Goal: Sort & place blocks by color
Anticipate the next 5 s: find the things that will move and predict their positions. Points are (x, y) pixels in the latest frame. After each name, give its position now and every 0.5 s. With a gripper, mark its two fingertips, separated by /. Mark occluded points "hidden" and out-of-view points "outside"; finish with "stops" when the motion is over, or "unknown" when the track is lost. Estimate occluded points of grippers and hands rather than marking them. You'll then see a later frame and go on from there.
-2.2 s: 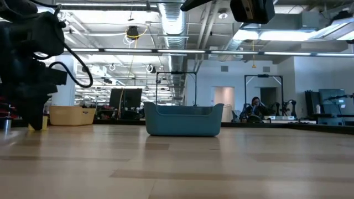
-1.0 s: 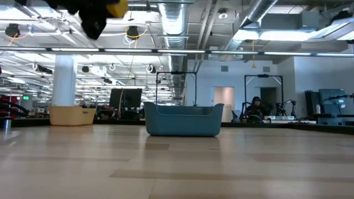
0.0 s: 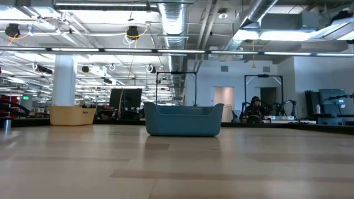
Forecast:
robot's left gripper: outside outside outside (121, 51)/(124, 35) (115, 60)/(121, 44) (109, 56)/(108, 34) outside outside outside outside outside
robot's right gripper: outside outside outside (321, 16)/(327, 23) outside outside outside (318, 64)/(330, 67) (299, 61)/(316, 69) outside outside

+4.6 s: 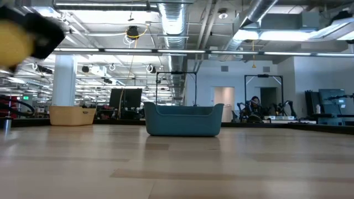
yellow block: (9, 44) hidden hidden hidden (193, 2) hidden hidden hidden hidden hidden hidden
robot's left gripper: outside outside outside outside outside (116, 7)/outside (117, 18)/(117, 4) (114, 23)/(115, 11) (106, 32)/(105, 21) (96, 29)/(96, 18) (91, 37)/(92, 32)

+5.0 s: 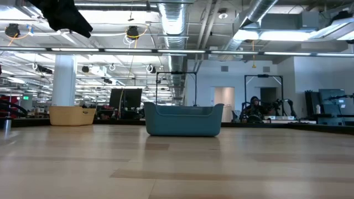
robot's left gripper: (91, 37)/(92, 32) (99, 32)/(98, 29) (96, 28)/(95, 27) (122, 15)/(122, 15) (133, 11)/(133, 11) (120, 25)/(120, 25) (105, 28)/(105, 28) (100, 5)/(100, 5) (100, 12)/(100, 12) (100, 19)/(100, 19) (95, 26)/(95, 26)
robot's right gripper: outside outside outside outside outside outside (273, 1)/(272, 1) (272, 0)/(272, 0) (272, 14)/(272, 14) (276, 21)/(276, 21) (285, 22)/(285, 22)

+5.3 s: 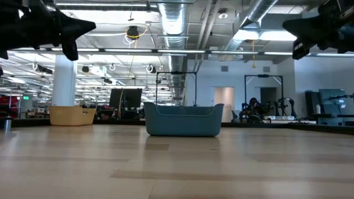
robot's left gripper: (96, 26)/(96, 26) (98, 54)/(98, 54) (97, 55)/(97, 55) (98, 59)/(98, 59) (96, 51)/(96, 51) (92, 22)/(92, 22) (96, 34)/(96, 34) (97, 54)/(97, 54) stops
robot's right gripper: (283, 24)/(283, 25) (276, 47)/(276, 47) (281, 49)/(281, 49) (282, 51)/(281, 51) stops

